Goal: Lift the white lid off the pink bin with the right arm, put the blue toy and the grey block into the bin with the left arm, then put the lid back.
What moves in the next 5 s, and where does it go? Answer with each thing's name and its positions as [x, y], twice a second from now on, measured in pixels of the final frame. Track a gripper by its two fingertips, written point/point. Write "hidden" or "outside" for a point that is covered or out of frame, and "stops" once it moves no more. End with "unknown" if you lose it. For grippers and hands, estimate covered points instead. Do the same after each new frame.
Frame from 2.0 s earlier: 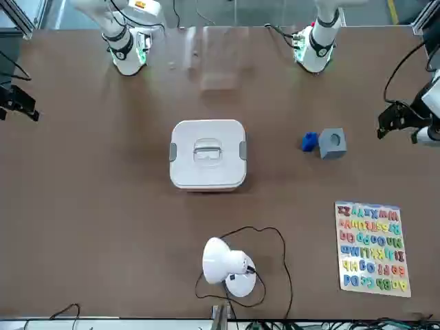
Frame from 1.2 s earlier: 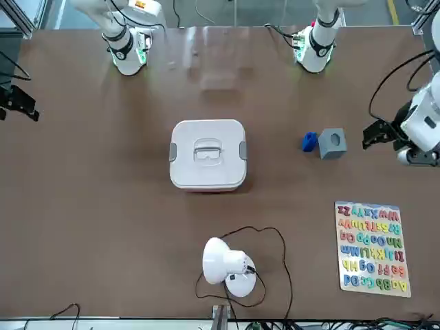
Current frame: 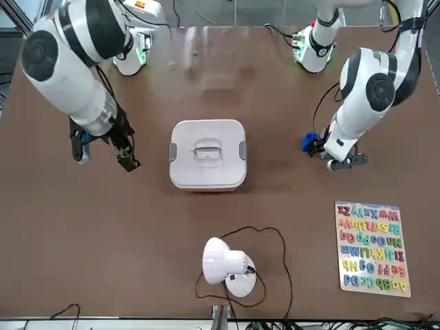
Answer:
white lid: [208, 154] [208, 154] [208, 154] [208, 154] [208, 154] [208, 153] [207, 152] [205, 150] [196, 146] [161, 153] [133, 164]
blue toy: [309, 142] [309, 142] [309, 142] [309, 142] [310, 145] [314, 153] [316, 159] [317, 163] [308, 164] [259, 159] [224, 163]
left gripper: [130, 171]/[139, 165] [157, 175]/[162, 168] [190, 169]/[192, 160] [198, 167]/[200, 155] [203, 163]/[204, 150] [204, 158]/[205, 150] [203, 156]/[203, 149] [200, 155]/[200, 148] [190, 153]/[191, 146] [149, 163]/[153, 155] [114, 176]/[120, 167]
right gripper: [311, 156]/[308, 147] [305, 154]/[302, 143] [306, 150]/[303, 138] [305, 150]/[302, 138] [306, 151]/[304, 140] [311, 159]/[309, 147] [314, 164]/[311, 152] [315, 167]/[311, 157] [307, 166]/[302, 158] [257, 163]/[252, 153] [221, 166]/[215, 156]

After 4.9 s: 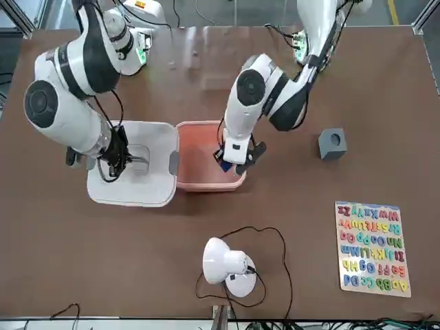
blue toy: [225, 162] [218, 167] [224, 174] stops
grey block: [333, 143] [333, 143] [333, 143] [333, 143] [333, 143] [333, 143] [333, 143] [333, 143] [336, 146] [325, 157] [305, 166]
right gripper: [223, 165]/[217, 155] [214, 169]/[207, 159] [225, 174]/[220, 163] [276, 178]/[273, 169] [308, 168]/[305, 158] [320, 155]/[317, 145] [326, 148]/[324, 138] [327, 148]/[325, 137] [329, 148]/[327, 138] [320, 157]/[316, 147] [301, 164]/[295, 154]

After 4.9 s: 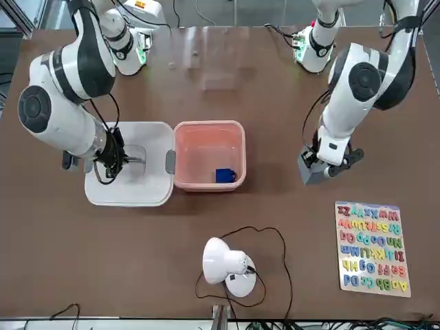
white lid: [129, 164] [129, 164] [129, 164] [129, 164] [131, 163] [157, 161] [186, 159] [199, 159] [202, 158] [204, 157] [207, 156]
grey block: [313, 167] [271, 161] [229, 155] [210, 159] [200, 162] hidden hidden hidden hidden hidden hidden
left gripper: [111, 177]/[118, 168] [111, 177]/[118, 168] [111, 177]/[118, 168] [111, 177]/[118, 168] [113, 177]/[120, 168] [142, 172]/[147, 163] [174, 166]/[178, 158] [191, 166]/[194, 159] [195, 166]/[197, 158] [199, 165]/[200, 157] [201, 165]/[202, 157]
right gripper: [310, 166]/[305, 155] [265, 159]/[259, 148] [219, 151]/[213, 141] [204, 152]/[197, 140] [223, 170]/[220, 158] [272, 181]/[268, 171] [323, 181]/[319, 172] [358, 152]/[358, 144] [362, 144]/[361, 136] [366, 137]/[365, 129] [356, 135]/[355, 126]

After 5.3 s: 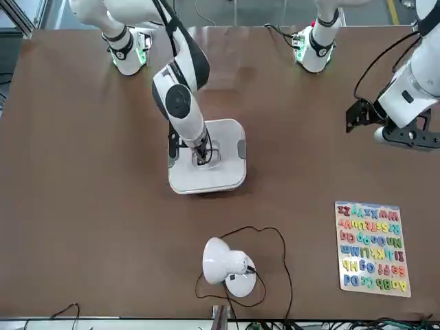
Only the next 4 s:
left gripper: [201, 164]/[203, 157] [201, 164]/[203, 157] [204, 163]/[205, 155] [206, 165]/[206, 155] [204, 170]/[204, 156] [196, 171]/[197, 160] [172, 172]/[174, 164] [124, 174]/[130, 168] [71, 153]/[76, 146]
right gripper: [347, 133]/[346, 124] [346, 132]/[345, 123] [346, 132]/[346, 123] [346, 132]/[346, 123] [348, 132]/[347, 123] [354, 130]/[353, 122] [357, 130]/[356, 121] [363, 125]/[362, 118] [368, 125]/[366, 118]

